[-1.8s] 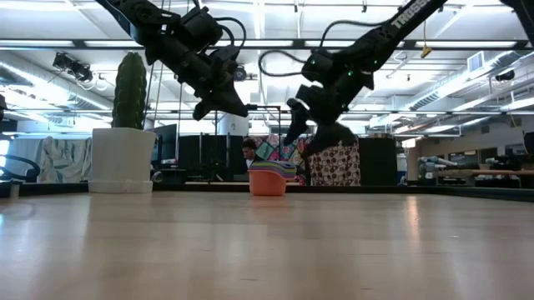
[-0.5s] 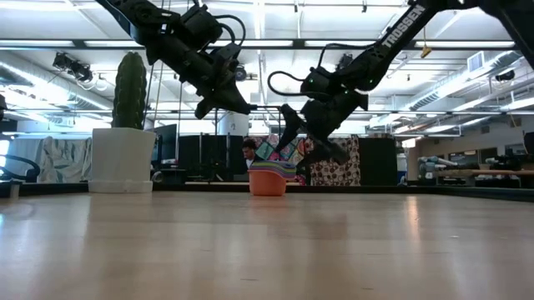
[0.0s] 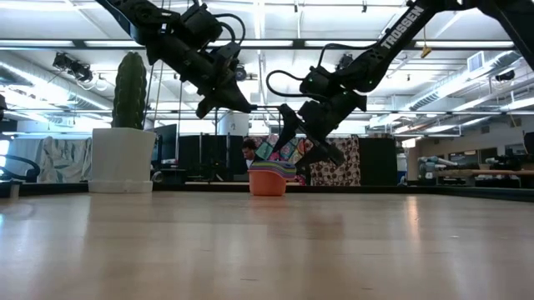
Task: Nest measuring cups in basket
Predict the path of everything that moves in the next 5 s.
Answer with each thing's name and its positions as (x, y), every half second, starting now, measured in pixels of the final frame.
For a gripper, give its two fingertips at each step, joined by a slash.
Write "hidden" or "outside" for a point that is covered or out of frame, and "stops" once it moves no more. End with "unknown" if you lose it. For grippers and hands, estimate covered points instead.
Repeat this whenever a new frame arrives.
robot's right gripper: (290, 168)/(273, 151) (290, 168)/(272, 150) (287, 171)/(270, 154) (286, 170)/(269, 153) (288, 172)/(271, 156) (290, 174)/(273, 157) (292, 175)/(274, 159) (287, 178)/(270, 161) (287, 180)/(271, 164) (283, 181)/(270, 169) (282, 180)/(272, 170)

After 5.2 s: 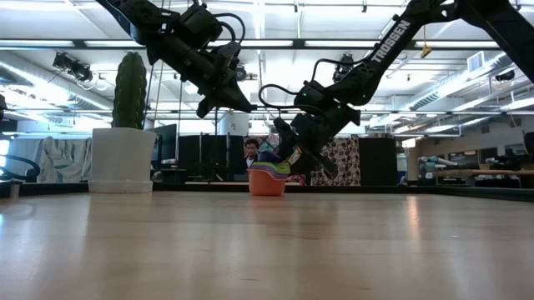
coral measuring cup: (267, 182) (267, 182) (266, 181) (262, 177) (263, 177) (264, 178) (270, 172) (276, 167) (289, 152) (308, 128) (332, 153)
pink measuring cup: (268, 178) (268, 177) (267, 176) (264, 172) (265, 173) (266, 173) (272, 168) (278, 163) (290, 146) (309, 122) (333, 147)
blue measuring cup: (269, 175) (269, 175) (268, 174) (266, 170) (267, 170) (268, 171) (273, 165) (279, 159) (290, 142) (309, 118) (333, 142)
teal measuring cup: (270, 172) (269, 172) (269, 171) (268, 168) (269, 169) (270, 169) (275, 162) (279, 156) (291, 138) (310, 113) (333, 138)
yellow measuring cup: (270, 170) (270, 170) (270, 169) (270, 167) (270, 167) (271, 167) (276, 160) (281, 153) (293, 136) (311, 110) (335, 89)
green measuring cup: (271, 167) (271, 167) (270, 167) (271, 165) (272, 165) (273, 166) (278, 158) (283, 151) (295, 133) (314, 106) (337, 82)
purple measuring cup: (270, 157) (270, 157) (270, 158) (273, 160) (273, 160) (274, 160) (278, 152) (283, 145) (297, 126) (315, 97) (341, 74)
robot's right gripper: (282, 180)/(272, 170) (281, 179)/(273, 170) (281, 178)/(273, 170) (281, 178)/(275, 172) (281, 178)/(275, 172) (282, 175)/(276, 169) (285, 170)/(279, 165) (295, 161)/(288, 157) (308, 143)/(301, 139) (329, 118)/(320, 116) (359, 89)/(347, 88)

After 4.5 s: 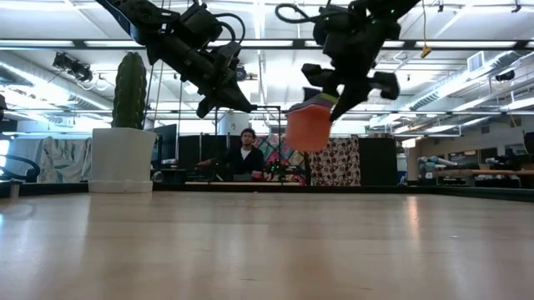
coral measuring cup: (308, 128) (332, 153) (357, 178) (325, 176) stops
pink measuring cup: (309, 122) (333, 147) (357, 172) (318, 175) stops
blue measuring cup: (309, 118) (333, 142) (357, 167) (314, 174) stops
teal measuring cup: (310, 113) (333, 138) (356, 162) (310, 173) stops
yellow measuring cup: (311, 110) (335, 89) (359, 68) (511, 186) (506, 197) stops
green measuring cup: (314, 106) (337, 82) (360, 58) (374, 179) (385, 208) stops
purple measuring cup: (315, 97) (341, 74) (367, 50) (373, 54) (367, 72) (393, 138) (396, 174) hidden hidden hidden hidden
robot's right gripper: (329, 118)/(320, 116) (359, 89)/(347, 88) (379, 66)/(375, 66) (385, 68)/(382, 68) (382, 83)/(380, 84) (411, 142)/(409, 143) (412, 180)/(408, 179) (405, 179)/(394, 177) (354, 130)/(347, 128) (329, 113)/(322, 113) (310, 116)/(304, 116)

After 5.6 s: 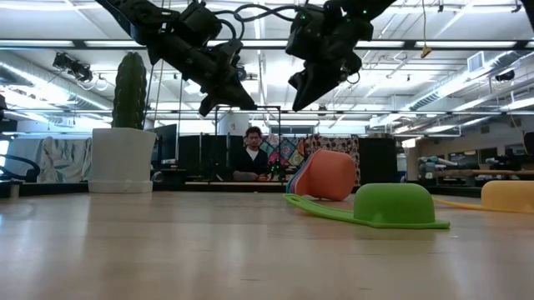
coral measuring cup: (326, 176) (326, 176) (326, 176) (326, 176) (328, 176) (329, 176) (307, 170) (299, 171) (302, 173) (301, 175) (290, 169)
pink measuring cup: (319, 174) (319, 174) (319, 174) (319, 174) (320, 174) (322, 174) (303, 167) (296, 168) (300, 169) (300, 171) (291, 165)
blue measuring cup: (315, 173) (315, 173) (315, 173) (315, 173) (316, 174) (318, 173) (300, 165) (294, 165) (298, 167) (299, 168) (291, 163)
robot's left gripper: (254, 107)/(255, 106) (232, 129)/(233, 128) stops
robot's right gripper: (298, 106)/(294, 108) (311, 139)/(303, 141) (299, 160)/(289, 158) (301, 159)/(287, 157) (303, 171)/(288, 169) (308, 202)/(297, 200) (280, 193)/(276, 191) (255, 177)/(254, 173) (263, 188)/(262, 185) (260, 194)/(255, 178) (247, 146)/(246, 132)

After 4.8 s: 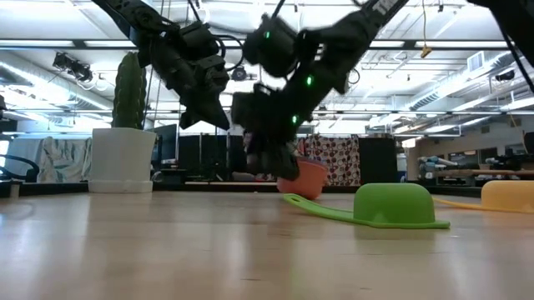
coral measuring cup: (299, 178) (277, 174) (268, 179) stops
pink measuring cup: (299, 172) (274, 170) (263, 174) stops
blue measuring cup: (299, 169) (272, 167) (261, 171) (263, 172) stops
yellow measuring cup: (506, 197) (506, 197) (506, 197) (506, 197) (506, 197) (504, 192) (502, 184) (500, 175) (496, 180) (466, 178) (397, 129)
robot's left gripper: (229, 128)/(229, 128) (229, 127)/(229, 126) (229, 127)/(230, 126) (232, 125)/(232, 124) (237, 121)/(238, 120) stops
robot's right gripper: (250, 172)/(248, 157) (260, 99)/(261, 89) (324, 71)/(322, 68) (393, 84)/(386, 89) (416, 85)/(409, 100) (430, 161)/(421, 166) (436, 203)/(427, 206) (434, 209)/(428, 210) (430, 210)/(429, 210) (392, 196)/(392, 196) (350, 143)/(350, 143)

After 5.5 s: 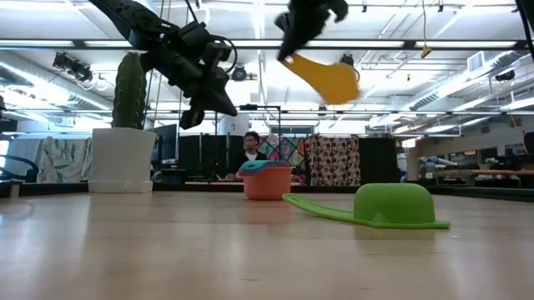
yellow measuring cup: (328, 81) (289, 103) (258, 124) (260, 139) (260, 144) (259, 156) (259, 165) stops
robot's left gripper: (237, 115)/(237, 114) (227, 102)/(227, 101) (215, 87)/(215, 86) (215, 83)/(215, 82) (215, 83)/(215, 82) (215, 83)/(215, 82) (213, 81)/(213, 80) (212, 68)/(212, 66) (218, 69)/(219, 66) (235, 74)/(235, 73) (238, 81)/(241, 67)
robot's right gripper: (281, 61)/(281, 61) (242, 56)/(241, 56) (229, 88)/(229, 88) (233, 102)/(233, 101) (235, 107)/(233, 103) (229, 97)/(227, 89) (253, 92)/(257, 90) (347, 69)/(341, 79) (446, 91)/(433, 102) (455, 93)/(440, 103) (452, 96)/(436, 105)

